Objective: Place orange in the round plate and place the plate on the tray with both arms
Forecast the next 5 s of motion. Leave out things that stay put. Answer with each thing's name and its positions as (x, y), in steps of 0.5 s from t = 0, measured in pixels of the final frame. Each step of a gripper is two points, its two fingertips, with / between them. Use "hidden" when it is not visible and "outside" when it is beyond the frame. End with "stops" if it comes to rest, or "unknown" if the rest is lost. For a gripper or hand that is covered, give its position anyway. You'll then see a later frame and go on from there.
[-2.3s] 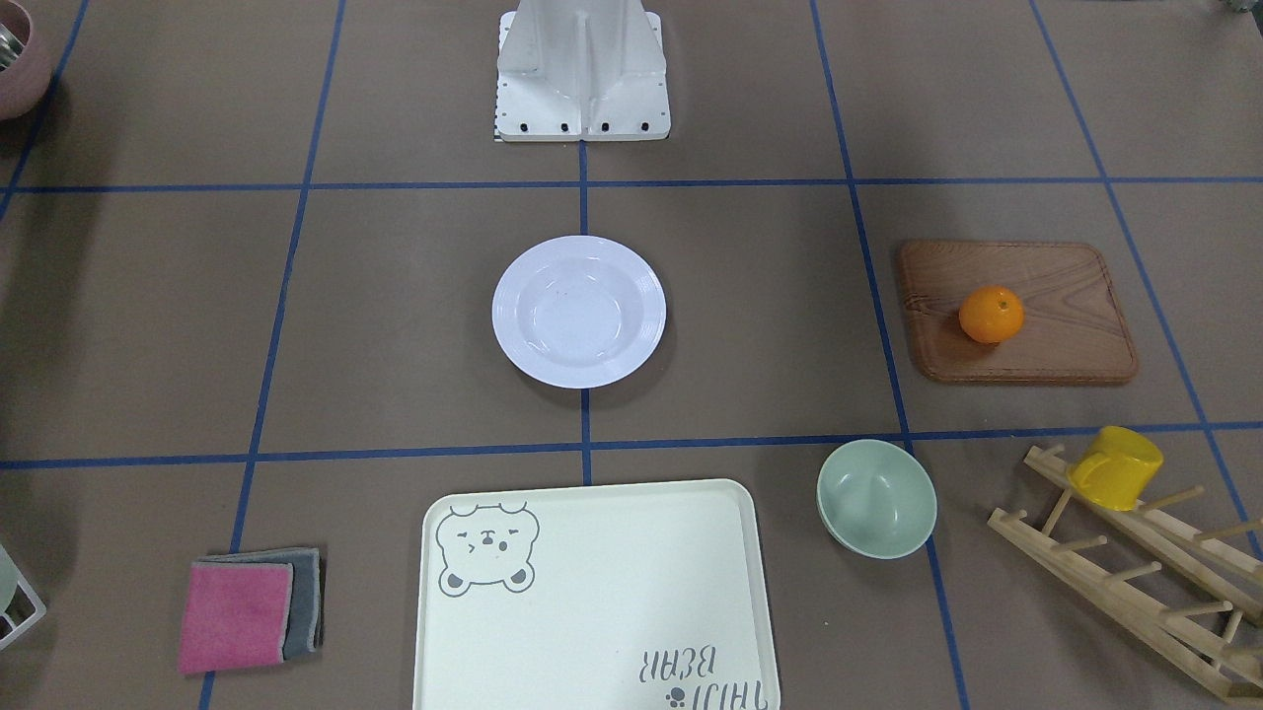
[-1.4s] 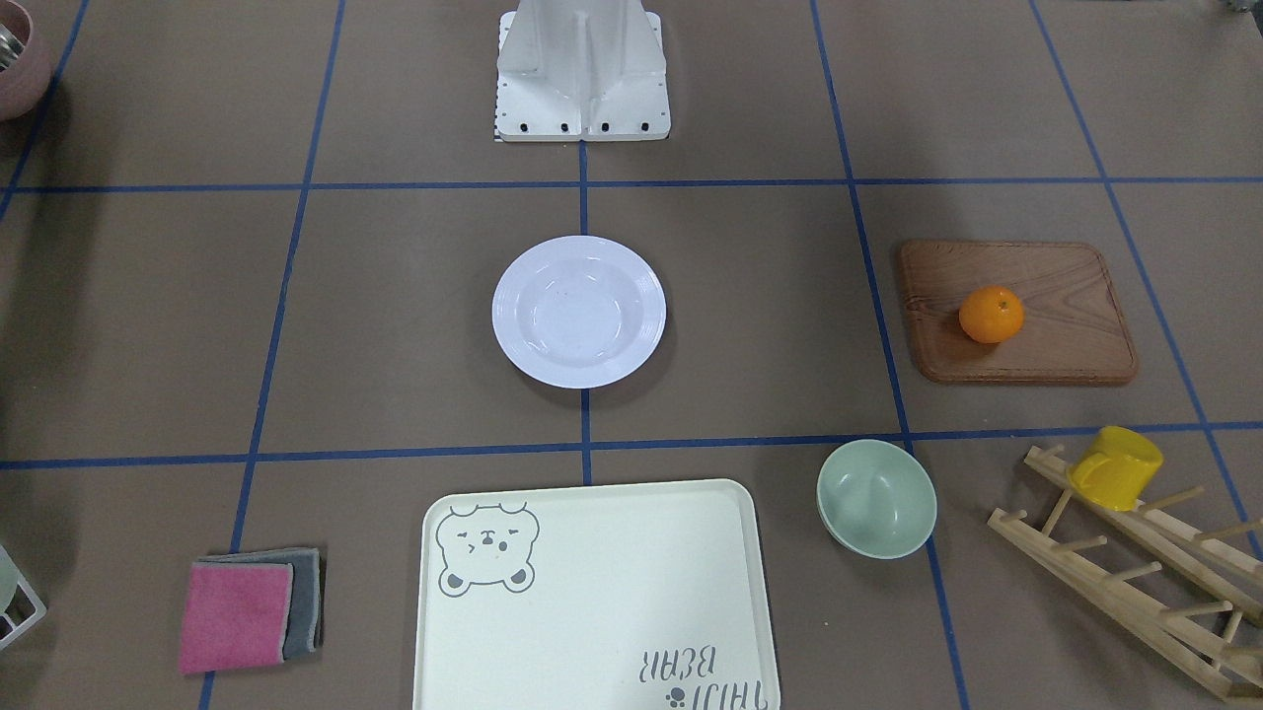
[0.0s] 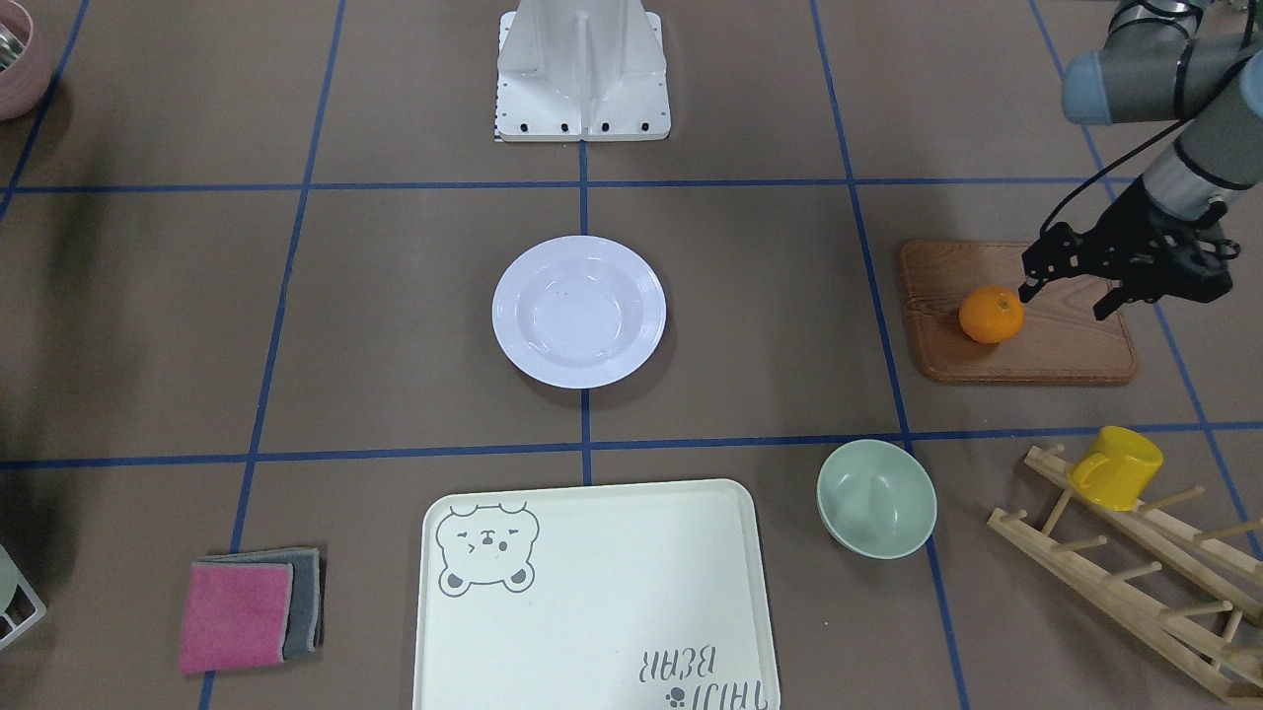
orange: (991, 314) (991, 314) (990, 313) (974, 303) (939, 294) (799, 298) (678, 303) (571, 308) stops
robot's left gripper: (1099, 315)/(1029, 299) (1043, 321)/(976, 307) (1030, 321)/(964, 306) (1017, 326)/(957, 310) (976, 308)/(920, 291) (826, 308)/(764, 298) (651, 322)/(590, 319) (601, 316)/(545, 312) (600, 316)/(533, 310) (715, 325)/(640, 313) (1037, 357)/(947, 334)
robot's right gripper: outside outside outside outside outside outside outside outside outside outside (87, 242)/(35, 259)

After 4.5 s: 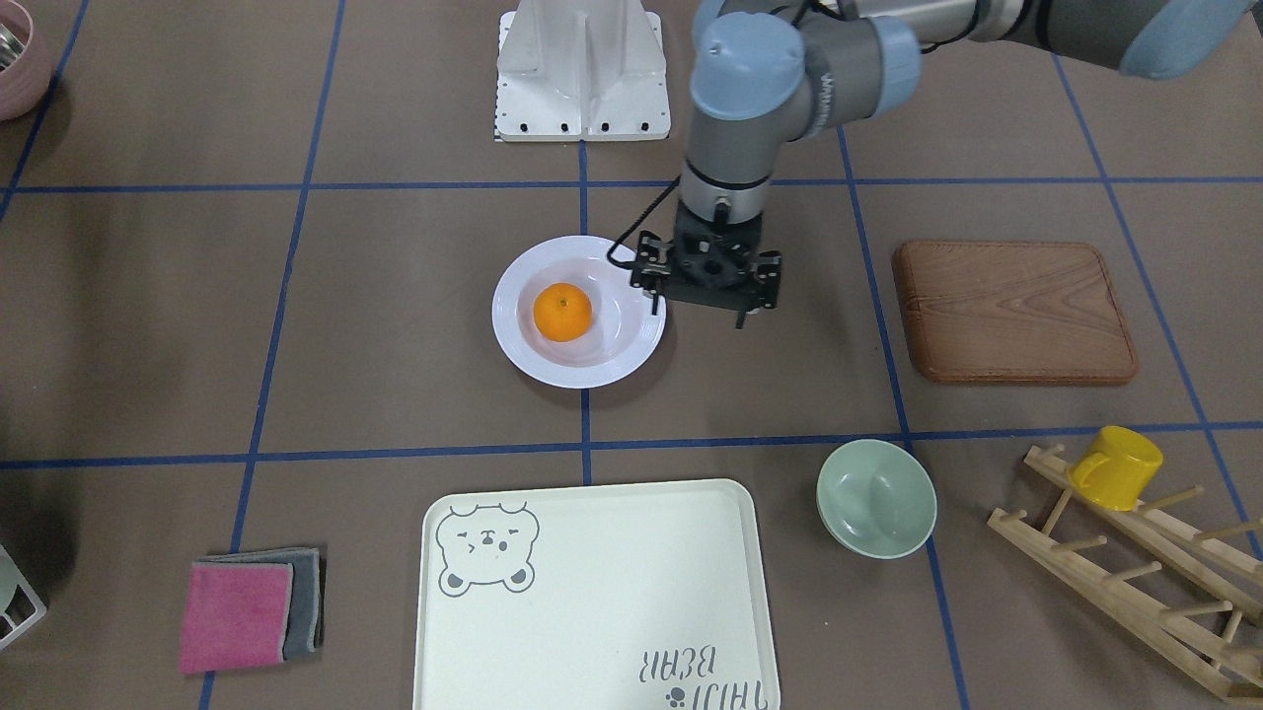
robot's left gripper: (733, 327)/(657, 314) (1064, 358)/(973, 335) outside/(1255, 275) outside outside stops
robot's right gripper: outside (100, 242)/(50, 259) (300, 201)/(263, 220) (454, 187)/(423, 203) (521, 222)/(498, 226) (527, 262)/(508, 257) (524, 294)/(504, 286) (526, 290)/(507, 282) (527, 297)/(507, 288) (532, 299)/(521, 294) (539, 291)/(535, 290)

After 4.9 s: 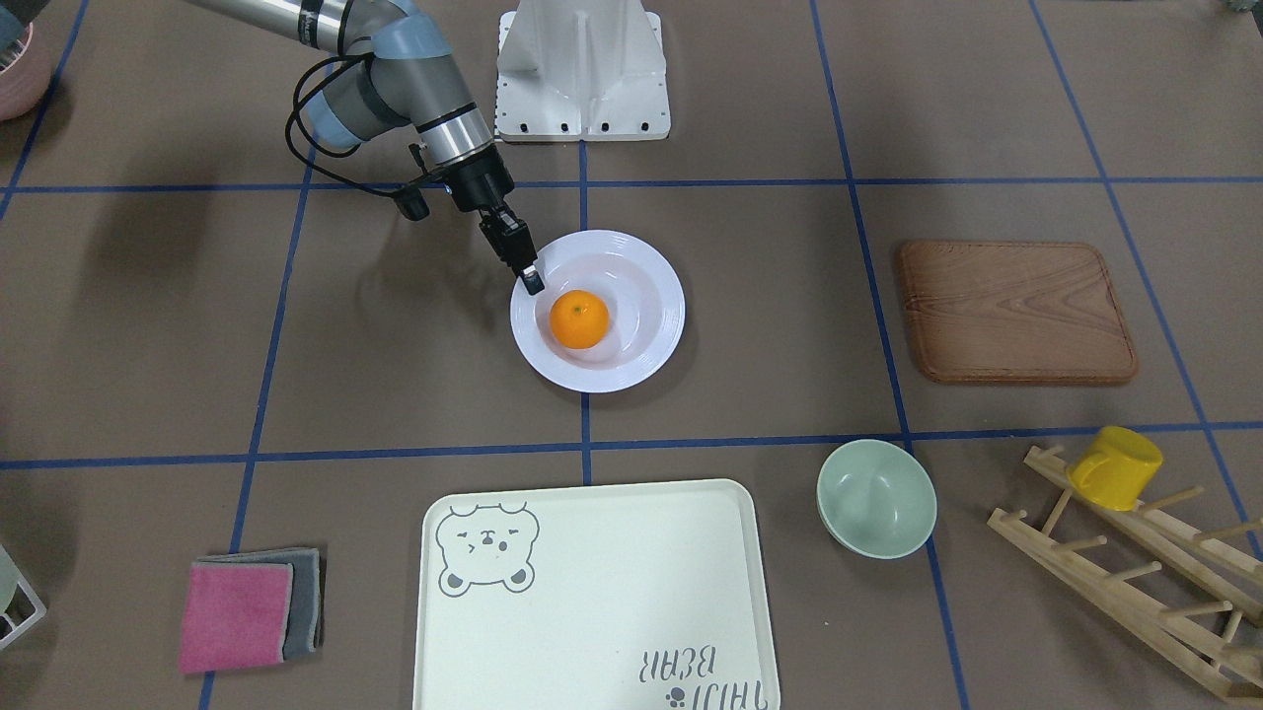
orange: (578, 319) (594, 335) (608, 360) (611, 499) (612, 620) (603, 636) (596, 623) stops
white round plate: (598, 310) (603, 315) (608, 330) (616, 467) (619, 587) (604, 603) stops
robot's right gripper: (539, 292)/(534, 290) (541, 284)/(540, 284) (541, 295)/(541, 295) (556, 418)/(555, 417) (559, 538)/(559, 537) (561, 540)/(553, 530) (552, 461)/(500, 448) (393, 424)/(309, 413) (69, 413)/outside outside outside

